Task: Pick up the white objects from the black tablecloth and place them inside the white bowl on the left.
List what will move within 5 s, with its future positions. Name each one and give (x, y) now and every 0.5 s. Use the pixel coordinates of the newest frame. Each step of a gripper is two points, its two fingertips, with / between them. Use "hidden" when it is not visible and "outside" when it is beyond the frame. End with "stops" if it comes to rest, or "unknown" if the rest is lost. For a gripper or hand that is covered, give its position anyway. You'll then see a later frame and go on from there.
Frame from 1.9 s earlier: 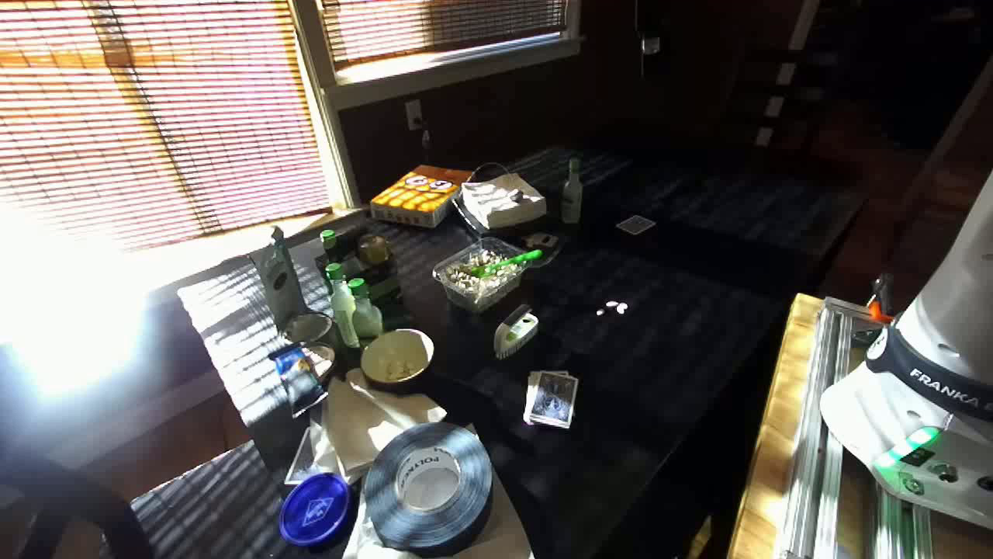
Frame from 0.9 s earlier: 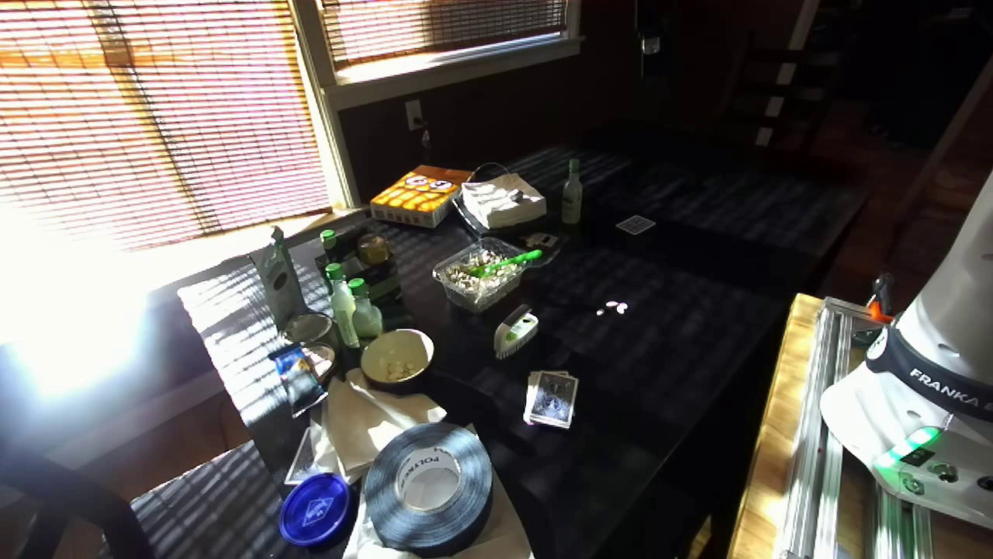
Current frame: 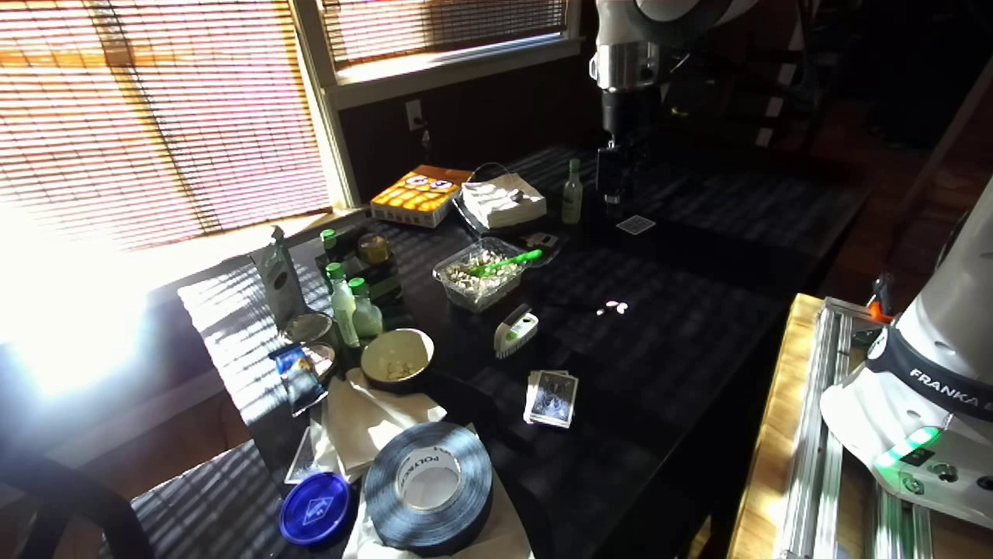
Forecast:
gripper: (640, 191)/(616, 214) (638, 201)/(613, 223) (622, 248)/(606, 271) (617, 268)/(603, 291) (601, 267)/(602, 294) (601, 274)/(612, 302) (604, 275)/(621, 303) (592, 294)/(611, 319) (593, 302)/(606, 319) (596, 309)/(598, 312) (595, 309)/(595, 310)

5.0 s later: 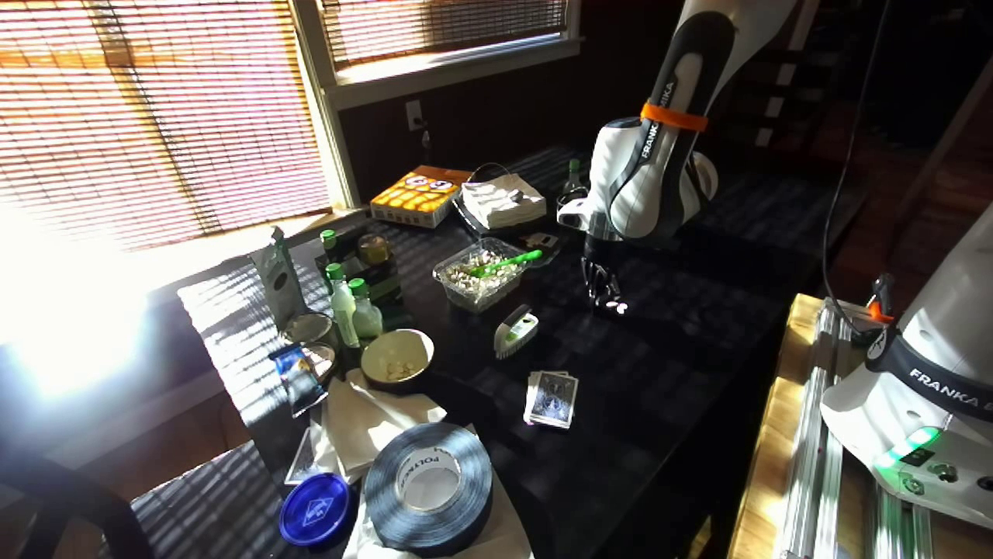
small white piece: (599, 307) (577, 284) (534, 290) (503, 286) (449, 304) (398, 327) (407, 367) stops
gripper: (595, 309)/(595, 310) (575, 292)/(576, 293) (531, 301)/(531, 302) (505, 295)/(506, 296) (410, 304)/(411, 306) (396, 323)/(399, 328) (389, 311)/(405, 337) (477, 249)/(495, 284) (583, 229)/(598, 262) (585, 258)/(598, 292) (621, 269)/(627, 299)

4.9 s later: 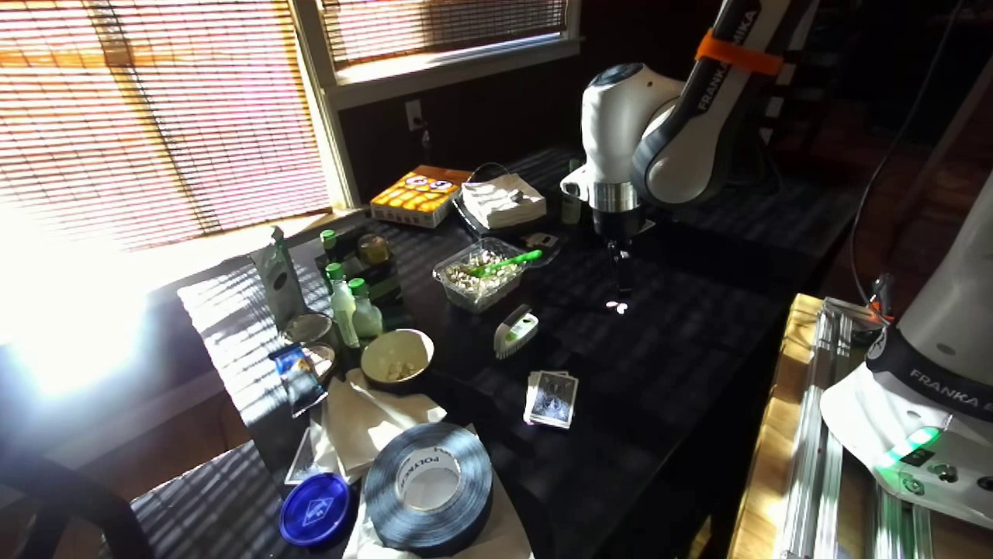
small white piece: (622, 307) (622, 307) (622, 307) (622, 307) hidden hidden hidden (574, 284) (551, 280) (489, 276) (399, 284)
gripper: (614, 263)/(623, 295) (612, 284)/(613, 310) (608, 280)/(609, 306) (619, 285)/(620, 310) (619, 301)/(620, 315) (619, 302)/(619, 306) (619, 298)/(619, 299) (587, 283)/(587, 284) (573, 287)/(573, 288) (481, 283)/(481, 285) (395, 280)/(395, 281)

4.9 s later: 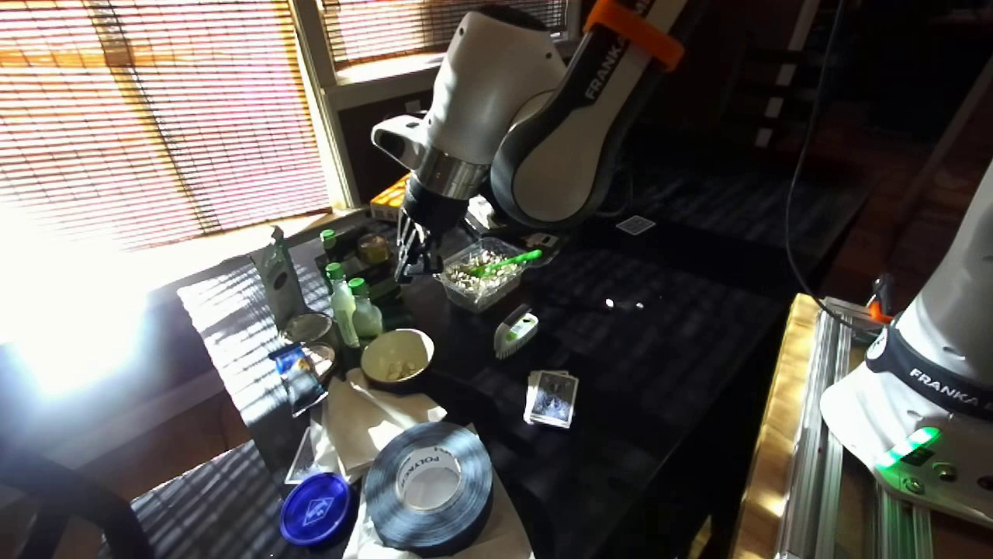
small white piece: (399, 279) (397, 312) (395, 344) (393, 374) stops
gripper: (402, 279)/(403, 280) (371, 314)/(375, 328) (422, 270)/(428, 302) (554, 241)/(553, 276) (586, 254)/(586, 289) (632, 266)/(622, 296) (629, 291)/(605, 310) stops

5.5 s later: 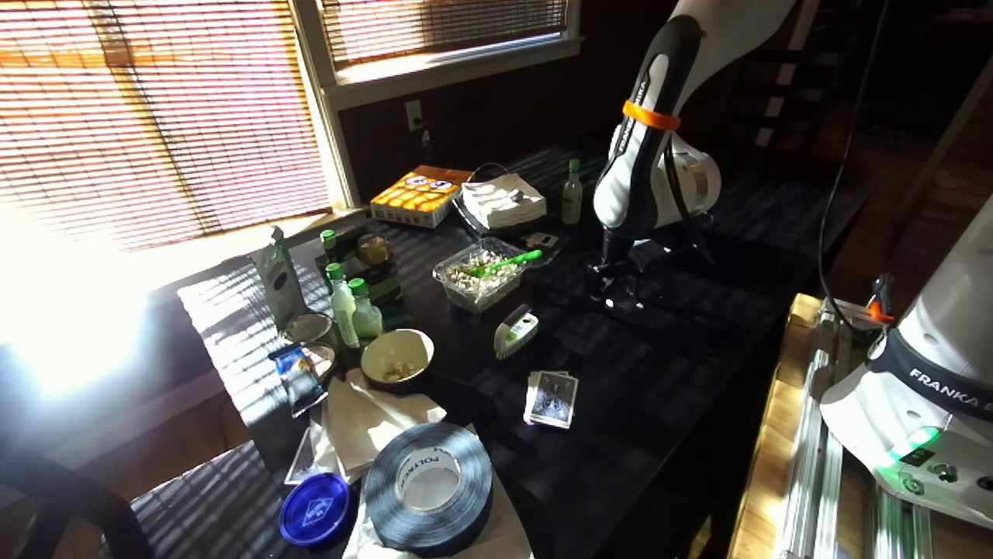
small white piece: (608, 303) (609, 303) (610, 303) (589, 288) (572, 286) (493, 287) (400, 301) (386, 343) (398, 369) stops
gripper: (630, 293)/(600, 307) (620, 299)/(600, 309) (609, 302)/(605, 304) (589, 290)/(585, 292) (567, 288)/(564, 290) (502, 285)/(499, 289) (387, 301)/(385, 306) (373, 314)/(371, 320) (389, 299)/(382, 322) (509, 256)/(498, 284) (624, 259)/(607, 285)

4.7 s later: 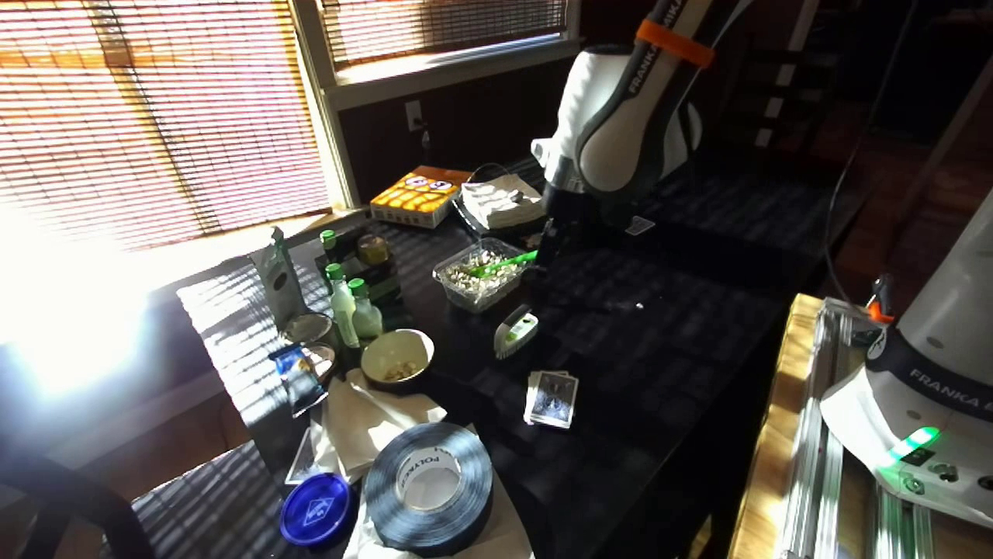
gripper: (554, 248)/(541, 275) (614, 272)/(592, 295) (614, 265)/(580, 279) (647, 288)/(610, 298) (648, 287)/(610, 299) (632, 298)/(593, 309) (653, 291)/(616, 297) (661, 292)/(624, 301) (660, 294)/(622, 303) (658, 302)/(621, 312) (653, 302)/(623, 309)

